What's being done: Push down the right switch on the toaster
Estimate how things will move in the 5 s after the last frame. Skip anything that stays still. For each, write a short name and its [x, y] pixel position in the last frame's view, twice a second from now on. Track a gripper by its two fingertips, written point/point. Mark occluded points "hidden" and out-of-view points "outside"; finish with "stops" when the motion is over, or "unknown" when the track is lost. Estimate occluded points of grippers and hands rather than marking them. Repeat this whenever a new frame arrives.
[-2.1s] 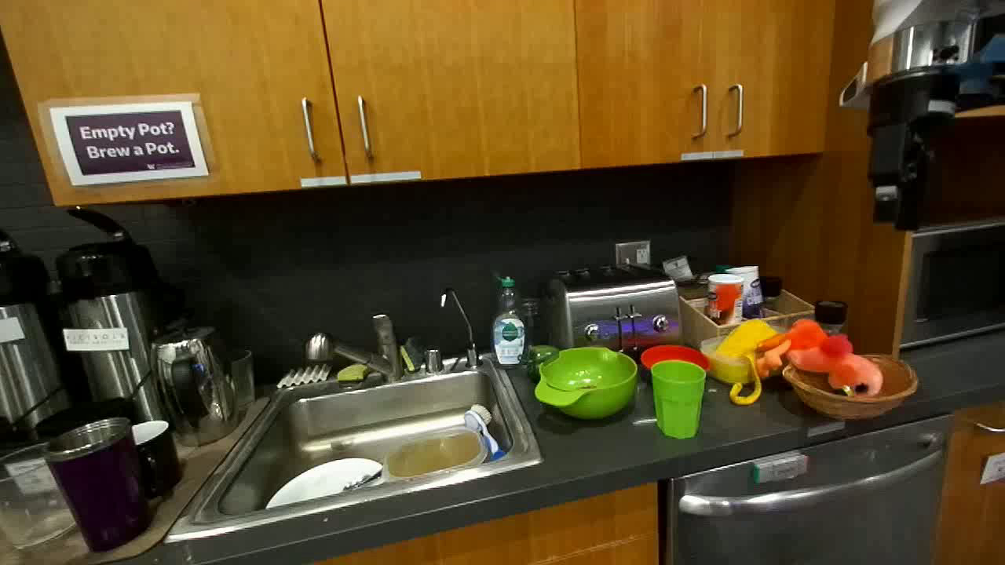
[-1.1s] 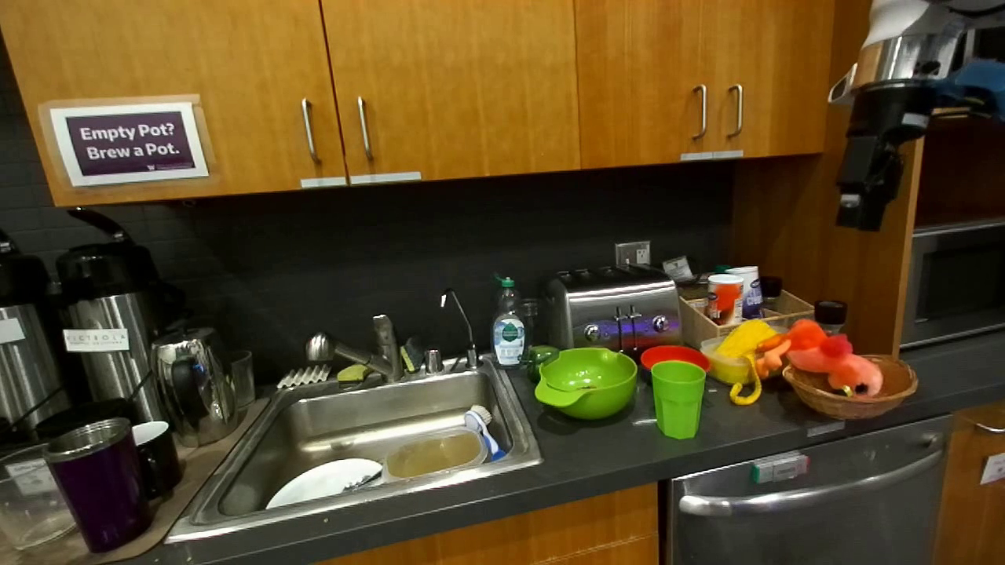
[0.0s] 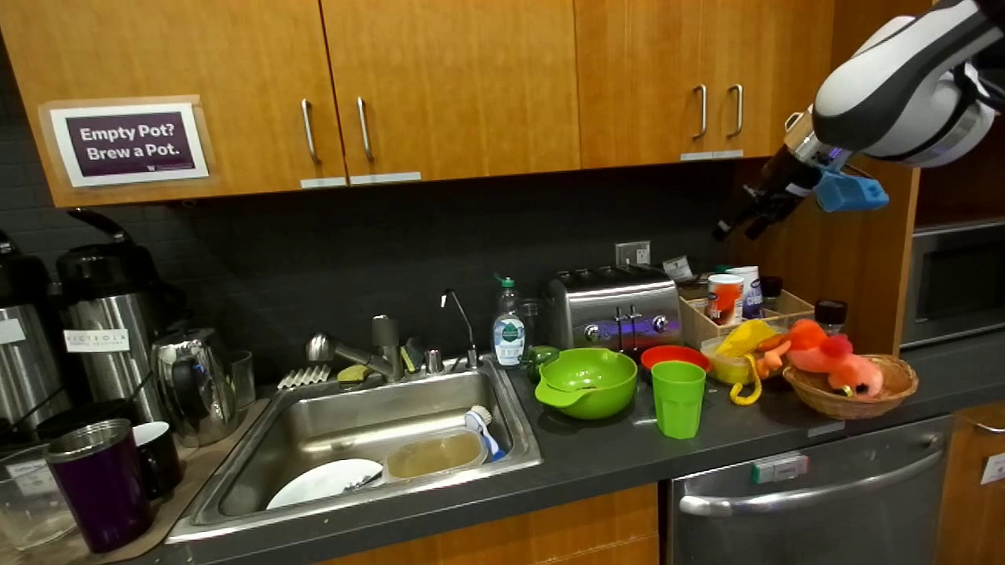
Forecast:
gripper: [747, 238]/[717, 241] [749, 239]/[719, 242] [735, 216]/[707, 218] [706, 218]/[684, 212] [694, 233]/[672, 225] [670, 249]/[649, 241] [665, 262]/[644, 261] [666, 262]/[645, 272] [659, 267]/[636, 281] [661, 273]/[637, 286] [676, 304]/[648, 313]

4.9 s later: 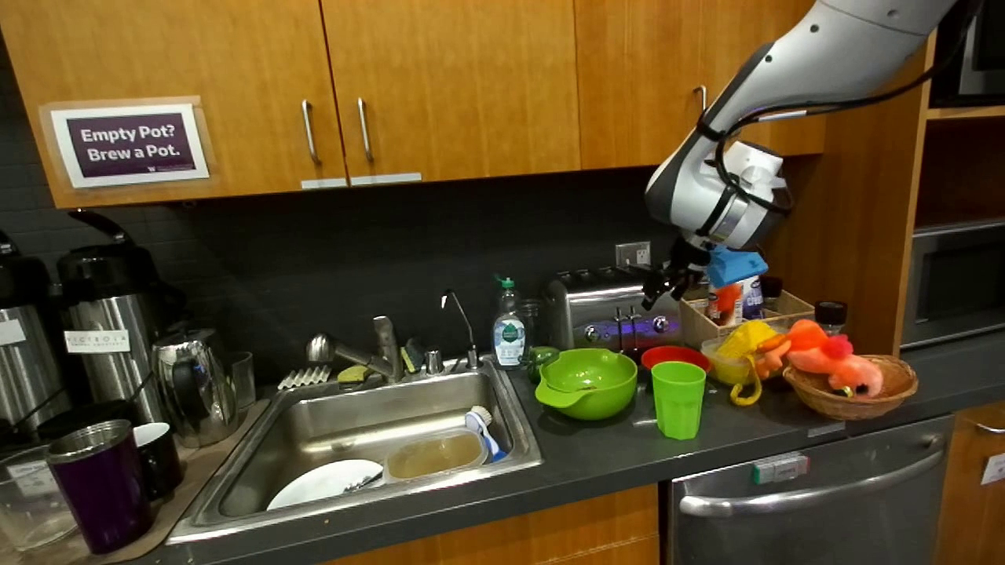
gripper: [674, 299]/[647, 308] [674, 305]/[643, 310] [660, 296]/[629, 299] [663, 297]/[631, 299] [665, 297]/[633, 300] [661, 297]/[629, 297] [650, 300]/[632, 300] [639, 301]/[639, 301] stops

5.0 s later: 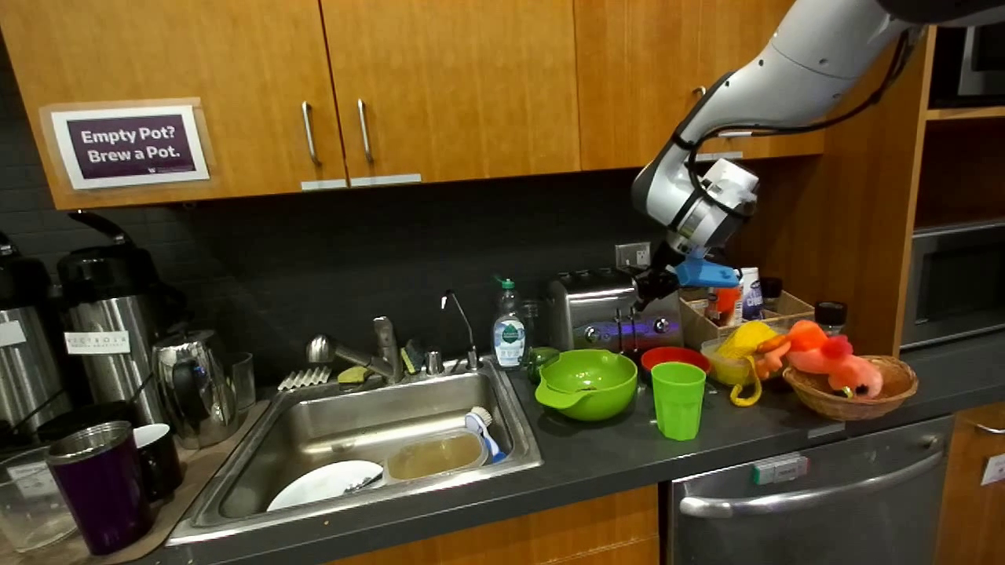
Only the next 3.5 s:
black toaster lever: [634, 317] [634, 319] [634, 321] [635, 326] [636, 331] [636, 336] [636, 340] [636, 344]
gripper: [638, 308]/[638, 308] [636, 310]/[636, 310] [635, 312]/[635, 312] [635, 318]/[635, 318] [637, 329]/[637, 329] [637, 330]/[637, 330] [638, 337]/[637, 336] [638, 344]/[638, 343]

